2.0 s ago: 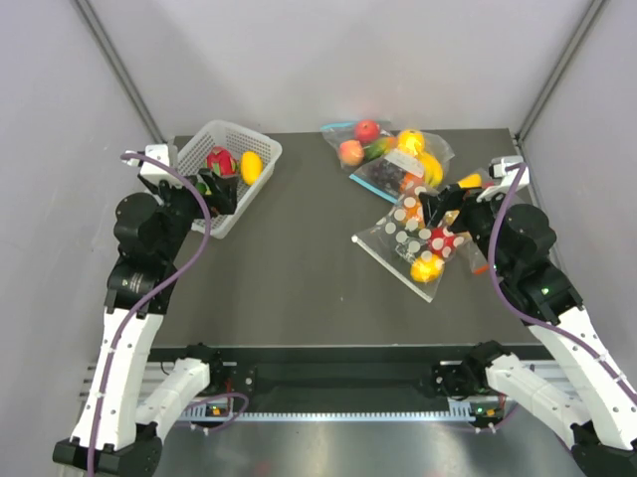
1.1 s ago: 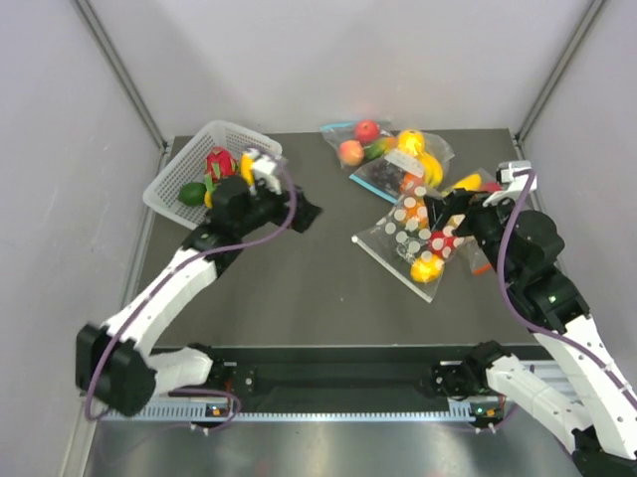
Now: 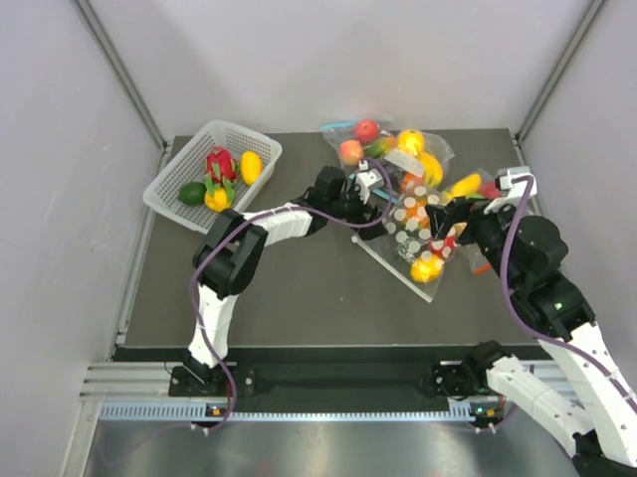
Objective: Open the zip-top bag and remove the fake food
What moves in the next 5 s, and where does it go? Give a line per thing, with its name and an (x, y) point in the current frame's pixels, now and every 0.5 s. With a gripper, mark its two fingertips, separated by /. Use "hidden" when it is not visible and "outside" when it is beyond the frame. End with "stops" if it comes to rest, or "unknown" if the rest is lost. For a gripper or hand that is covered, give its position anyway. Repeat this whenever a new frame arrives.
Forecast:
polka-dot zip-top bag: (413, 241) (413, 241) (408, 235) (394, 224) (366, 213) (351, 213) (342, 207) (334, 216) (338, 243) (348, 250) (349, 257)
toy pineapple: (411, 221) (411, 219) (410, 213) (395, 208) (361, 202) (346, 203) (338, 199) (331, 205) (336, 230) (343, 241) (339, 256)
yellow toy lemon: (427, 267) (427, 267) (419, 267) (400, 263) (379, 250) (367, 251) (361, 248) (354, 255) (356, 275) (361, 281) (354, 293)
red toy fruit: (442, 241) (441, 241) (433, 241) (411, 239) (381, 229) (367, 229) (360, 228) (354, 236) (360, 261) (366, 273) (360, 298)
robot's left gripper: (374, 212)/(388, 232) (383, 226)/(388, 233) (385, 233)/(385, 233) (380, 208)/(380, 208) (357, 194)/(357, 194) (346, 200)/(346, 200) (342, 198)/(342, 198) (339, 199)/(339, 199) (324, 210)/(337, 213) (303, 198)/(325, 220) (314, 210)/(322, 241)
robot's right gripper: (428, 204)/(467, 198) (429, 209)/(469, 203) (432, 212)/(471, 205) (410, 228)/(446, 213) (365, 255)/(393, 230) (345, 264)/(374, 241) (341, 260)/(371, 240) (354, 249)/(366, 242) (358, 253)/(358, 252) (364, 257)/(364, 257) (359, 270)/(359, 270)

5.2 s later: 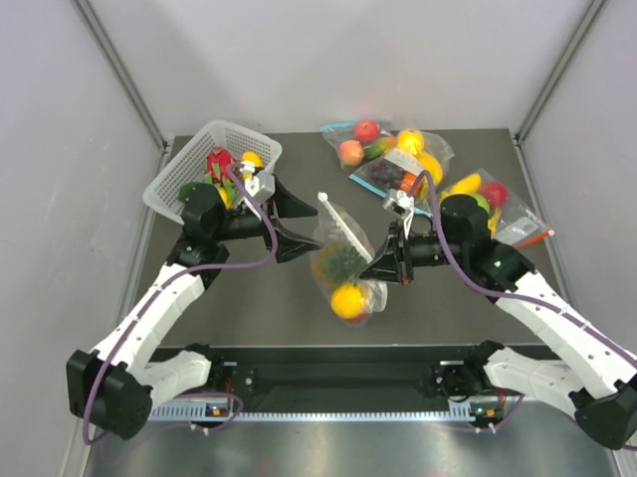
polka-dot zip-top bag: (347, 263) (351, 277) (355, 287) (348, 273) (348, 288) (349, 291) stops
toy pineapple: (335, 263) (337, 277) (341, 281) (327, 267) (328, 286) stops
yellow toy lemon: (348, 301) (349, 314) (353, 318) (355, 299) (362, 312) (362, 310) (365, 310) (365, 312) stops
red toy fruit: (355, 311) (360, 329) (363, 336) (342, 292) (341, 311) (344, 302) stops
robot's left gripper: (318, 212)/(322, 243) (331, 213)/(327, 241) (349, 233)/(346, 239) (339, 242)/(339, 242) (336, 253)/(336, 253) (347, 259)/(347, 259) (349, 261)/(349, 261) (349, 266)/(349, 266) (349, 271)/(349, 271) stops
robot's right gripper: (358, 274)/(358, 274) (359, 287)/(359, 287) (360, 291)/(360, 290) (365, 281)/(366, 272) (379, 260)/(390, 239) (359, 238)/(369, 223) (338, 245)/(345, 234) (334, 250)/(336, 244) (333, 257)/(335, 250) (334, 262)/(336, 255) (334, 258)/(335, 256)

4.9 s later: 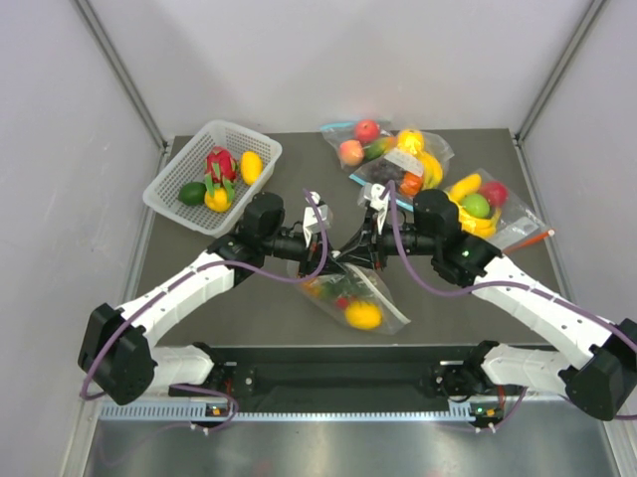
polka-dot zip-top bag: (348, 295) (349, 295) (350, 293) (349, 284) (343, 269) (336, 259) (334, 257) (342, 269) (344, 275) stops
toy pineapple: (324, 284) (325, 284) (327, 282) (327, 276) (322, 268) (321, 262) (319, 260) (322, 267) stops
yellow toy lemon: (363, 315) (363, 315) (362, 313) (360, 307) (361, 294) (356, 284) (353, 280) (356, 293) (357, 299) stops
red toy fruit: (345, 301) (345, 301) (344, 299) (344, 295) (347, 290) (344, 285) (342, 285) (344, 289) stops
robot's left gripper: (349, 271)/(349, 271) (349, 270)/(349, 270) (349, 267)/(349, 267) (342, 255)/(342, 255) (329, 234)/(329, 234) (314, 220)/(314, 220) (309, 217)/(309, 217) (319, 235)/(319, 235) (324, 243)/(324, 243) stops
robot's right gripper: (334, 259)/(335, 256) (336, 258)/(337, 256) (344, 259)/(345, 257) (355, 263)/(355, 261) (367, 264)/(369, 262) (378, 264)/(379, 262) (384, 266)/(386, 264) (370, 255)/(385, 235) (340, 237)/(351, 223) (333, 239)/(341, 228) (327, 246)/(334, 236)

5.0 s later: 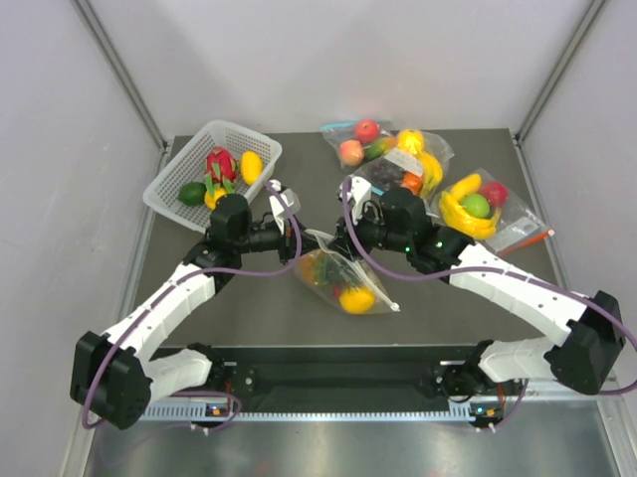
polka-dot zip-top bag: (344, 275) (347, 269) (357, 249) (377, 245) (377, 251) (379, 253) (380, 249) (378, 251) (378, 255) stops
toy pineapple: (321, 270) (325, 266) (348, 245) (370, 230) (372, 237) (375, 237) (388, 232) (383, 236) (382, 239) stops
yellow toy lemon: (356, 299) (360, 295) (364, 283) (386, 268) (380, 276) (379, 276) (379, 270) (368, 270) (366, 274) stops
red toy fruit: (345, 292) (350, 287) (369, 270) (396, 251) (393, 261) (396, 263) (403, 268) (398, 272) stops
robot's left gripper: (325, 244)/(325, 244) (326, 243)/(327, 246) (313, 216)/(323, 230) (347, 228)/(359, 239) (358, 241)/(373, 249) (356, 249)/(356, 249) (333, 234)/(333, 234) (324, 235)/(334, 238) (349, 241)/(361, 249) stops
robot's right gripper: (327, 245)/(334, 236) (333, 240)/(333, 240) (362, 218)/(362, 218) (368, 213)/(368, 213) (364, 221)/(364, 221) (370, 219)/(370, 219) (401, 211)/(402, 211) (387, 228)/(388, 228) (381, 231)/(381, 231) (374, 235)/(375, 235) (374, 236)/(374, 236)

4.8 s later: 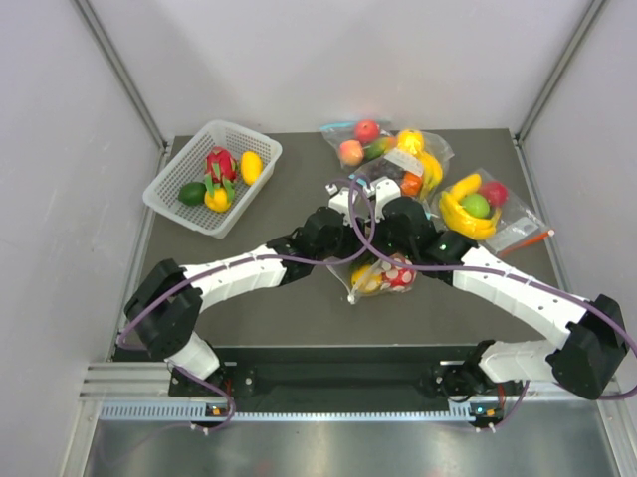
polka-dot zip-top bag: (376, 259) (376, 259) (380, 261) (379, 267) (373, 267) (368, 265) (358, 264) (353, 265) (352, 266) (356, 270) (359, 269)
toy pineapple: (382, 242) (382, 242) (381, 249) (371, 255) (365, 257) (361, 255) (356, 250) (353, 249) (348, 252) (343, 255) (342, 256)
yellow toy lemon: (366, 278) (367, 278) (375, 283) (379, 288) (373, 293) (363, 293) (351, 290) (348, 290) (344, 291) (348, 293) (353, 293)
red toy fruit: (398, 274) (398, 274) (407, 279) (404, 277) (393, 281) (387, 286) (379, 288) (376, 288) (375, 290) (378, 290) (381, 286)
robot's left gripper: (351, 238)/(367, 244) (348, 245)/(363, 250) (359, 258)/(359, 258) (359, 243)/(359, 243) (356, 246)/(356, 246) (350, 248)/(350, 248) (337, 237)/(337, 237) (338, 239)/(338, 239) (338, 241)/(338, 241) (332, 240)/(332, 240) (332, 240)/(332, 240)
robot's right gripper: (373, 236)/(373, 236) (374, 235)/(374, 235) (375, 235)/(376, 234) (380, 236)/(380, 236) (381, 236)/(381, 236) (375, 238)/(393, 231) (379, 263)/(398, 253) (363, 275)/(387, 261) (367, 275)/(373, 272) (377, 269)/(377, 269) (378, 265)/(378, 265)

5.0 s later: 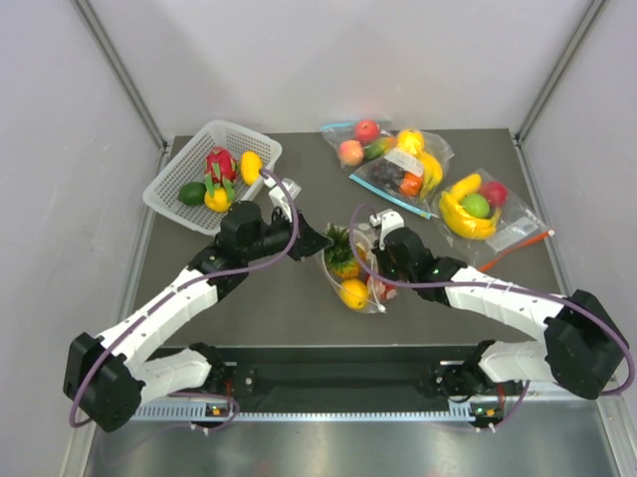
polka-dot zip-top bag: (359, 268) (359, 265) (358, 262) (363, 254) (367, 247) (367, 247) (366, 245) (376, 246) stops
toy pineapple: (342, 256) (345, 254) (347, 247) (349, 235) (351, 225) (345, 225) (336, 225) (282, 188) (240, 165) (234, 175) (235, 177)
yellow toy lemon: (353, 293) (356, 289) (348, 285) (349, 272) (352, 262) (352, 262) (349, 261) (354, 255) stops
robot's left gripper: (331, 240)/(331, 240) (334, 238)/(334, 238) (341, 226)/(341, 226) (344, 218)/(344, 218) (344, 212)/(344, 212) (339, 212)/(339, 212) (333, 211)/(333, 211) (277, 172)/(277, 172) (226, 144)/(226, 144) (236, 154)/(236, 154) (226, 157)/(250, 149)
robot's right gripper: (378, 265)/(379, 265) (379, 257)/(379, 257) (375, 260)/(380, 258) (393, 241)/(419, 232) (359, 240)/(384, 225) (367, 248)/(393, 237) (364, 272)/(387, 264) (365, 280)/(388, 272) stops

